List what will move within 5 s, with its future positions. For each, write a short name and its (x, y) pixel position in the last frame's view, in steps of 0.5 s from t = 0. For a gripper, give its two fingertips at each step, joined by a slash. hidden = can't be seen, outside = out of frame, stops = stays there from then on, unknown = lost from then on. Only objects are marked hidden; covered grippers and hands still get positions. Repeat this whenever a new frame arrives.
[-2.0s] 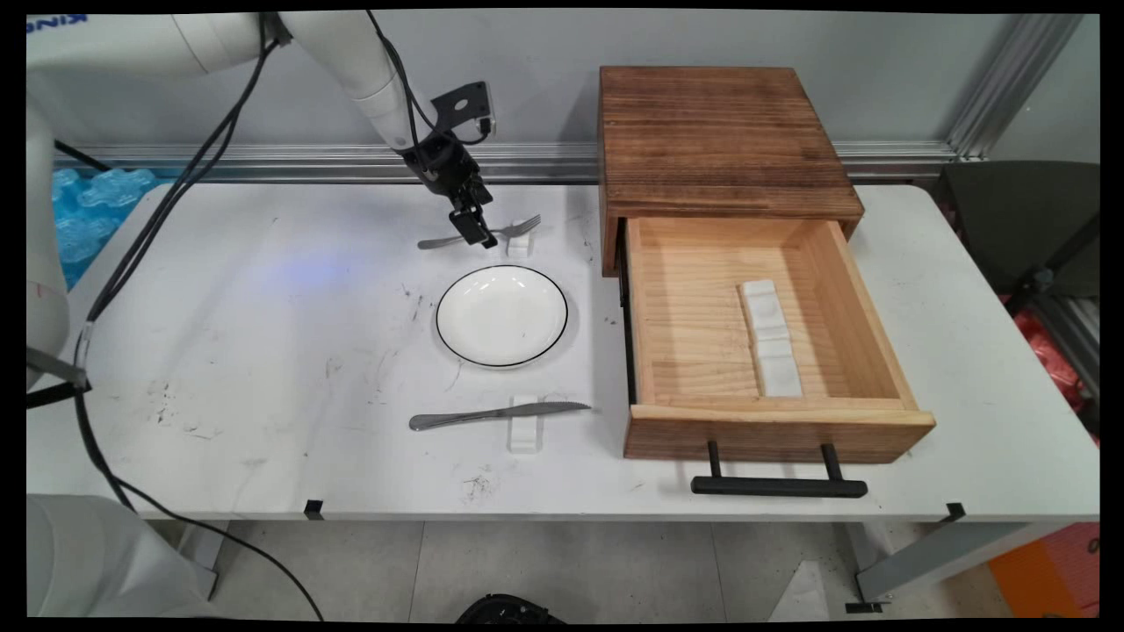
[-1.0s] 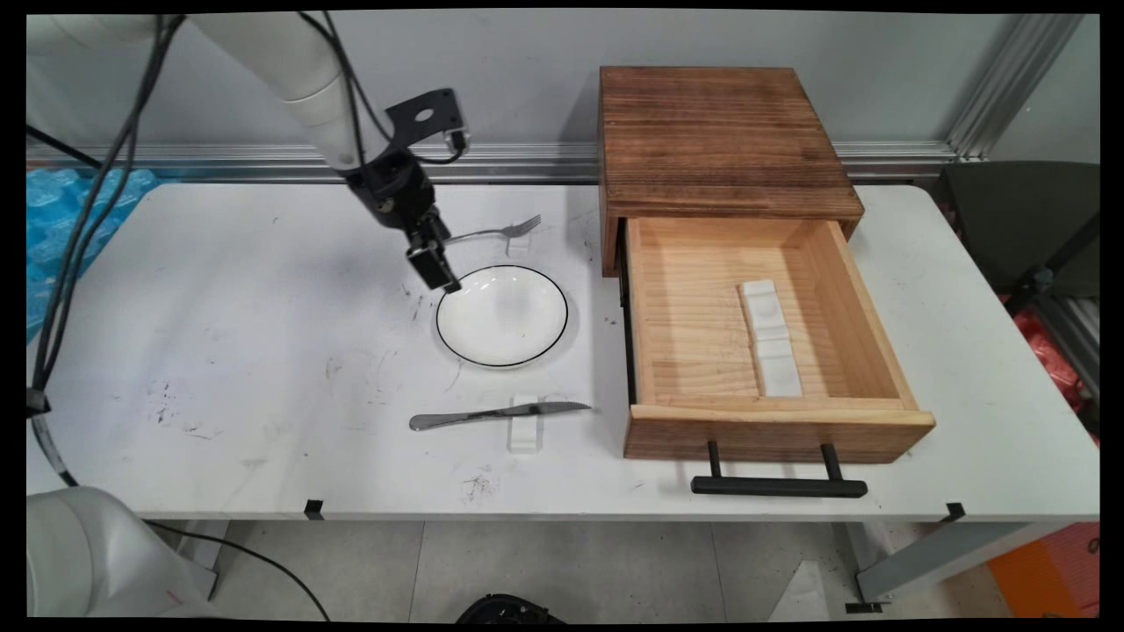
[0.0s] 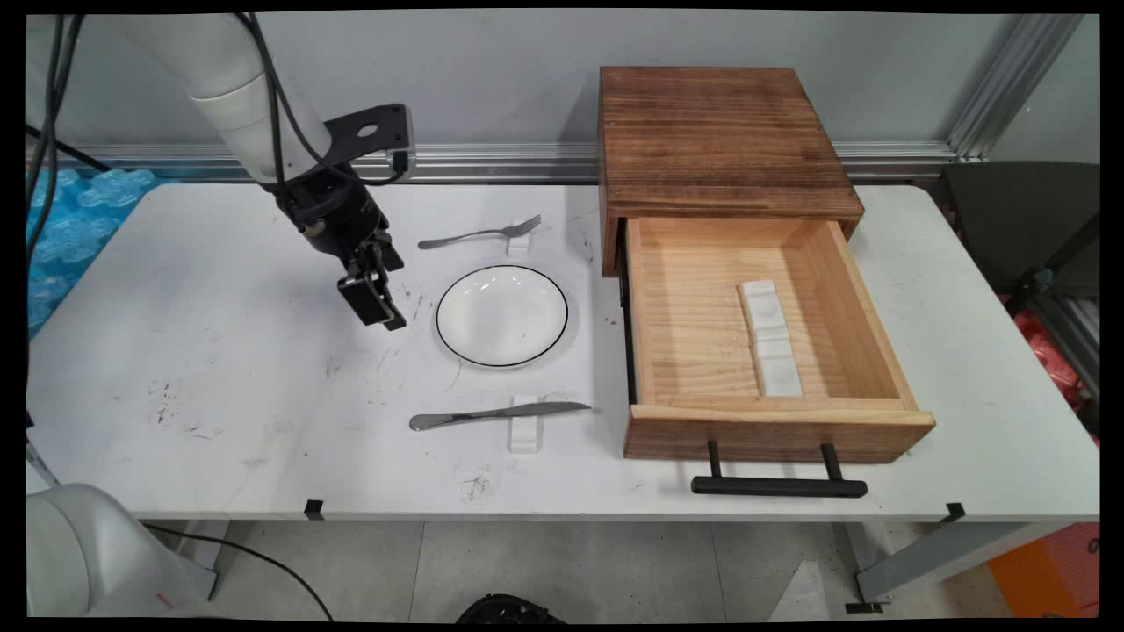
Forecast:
black robot gripper: (395, 327)/(395, 265) (385, 332)/(388, 269) (380, 335)/(383, 272) (384, 332)/(387, 269) (391, 329)/(394, 266) (422, 327)/(422, 264) (457, 337)/(455, 274) (473, 368)/(471, 303) (470, 405)/(474, 336) (473, 428)/(479, 357) (483, 438)/(487, 368)

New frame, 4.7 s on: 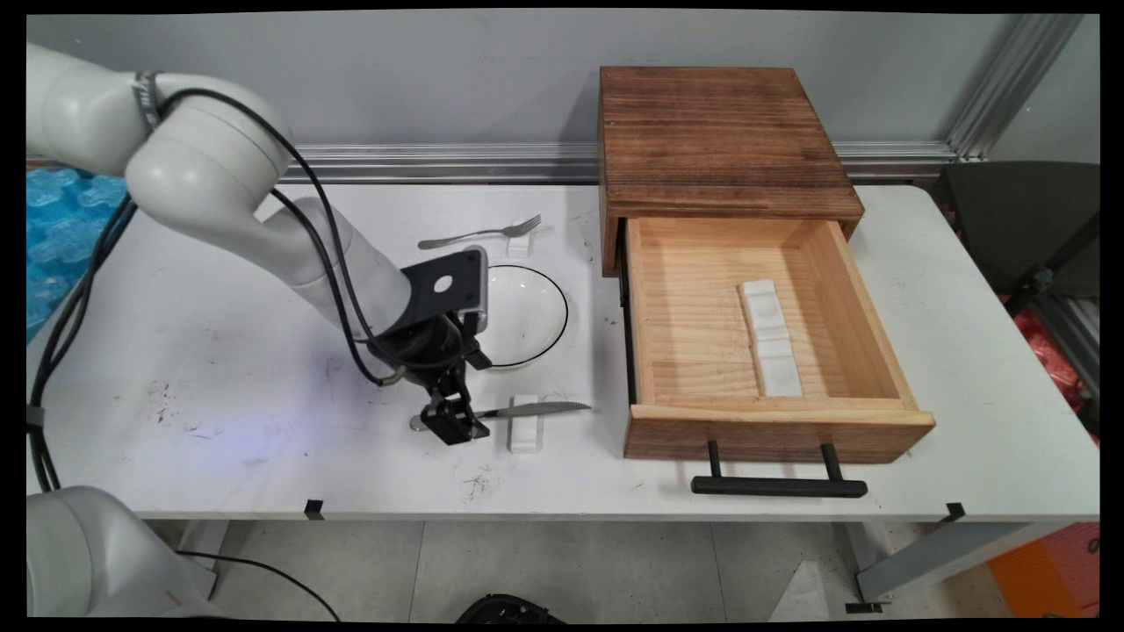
silver table knife: (501, 413) (501, 413) (501, 413) (501, 413) (501, 413) (503, 404) (502, 394) (504, 378) (540, 344) (576, 310) (646, 291)
black robot gripper: (478, 435)/(483, 363) (485, 439)/(488, 369) (486, 441)/(488, 372) (489, 438)/(490, 382) (495, 423)/(495, 407) (499, 414)/(499, 400) (498, 405)/(498, 391) (500, 390)/(500, 376) (535, 356)/(535, 342) (569, 323)/(569, 309) (639, 303)/(638, 289)

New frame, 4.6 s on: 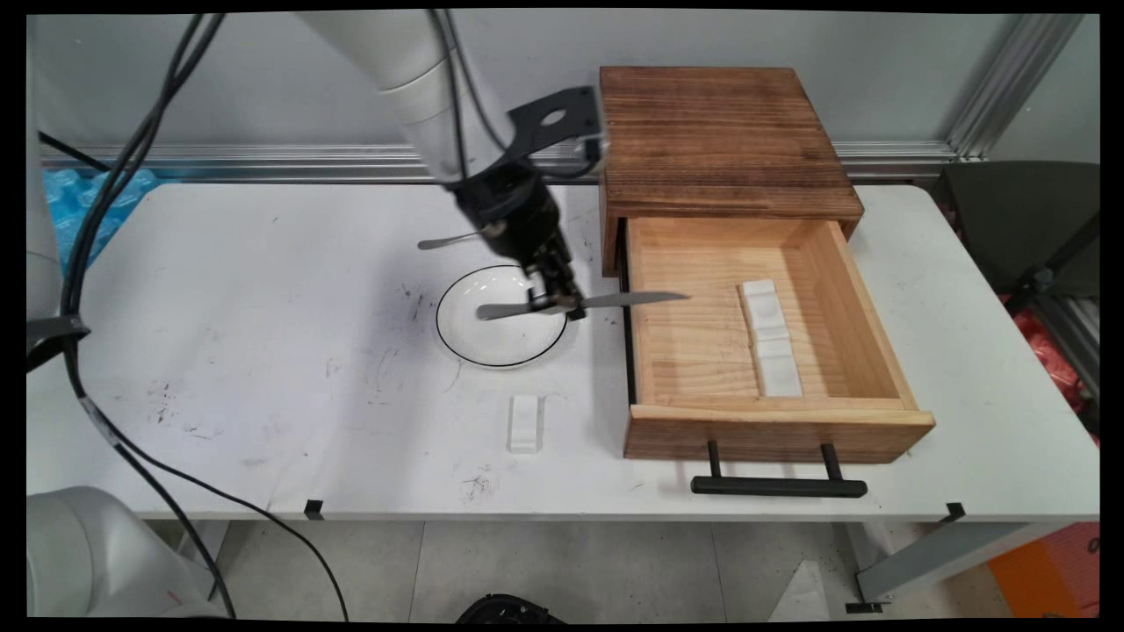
silver table knife: (583, 304) (662, 288) (717, 289) (759, 299) (771, 313) (768, 330) (766, 345) (763, 356) (760, 363) stops
black robot gripper: (576, 316)/(576, 302) (655, 300)/(654, 286) (709, 301)/(707, 287) (752, 311)/(748, 297) (764, 325)/(761, 311) (761, 342)/(759, 328) (758, 357)/(757, 343) (755, 369)/(753, 355) (752, 376)/(750, 362) (751, 382)/(748, 362) (752, 389)/(747, 356)

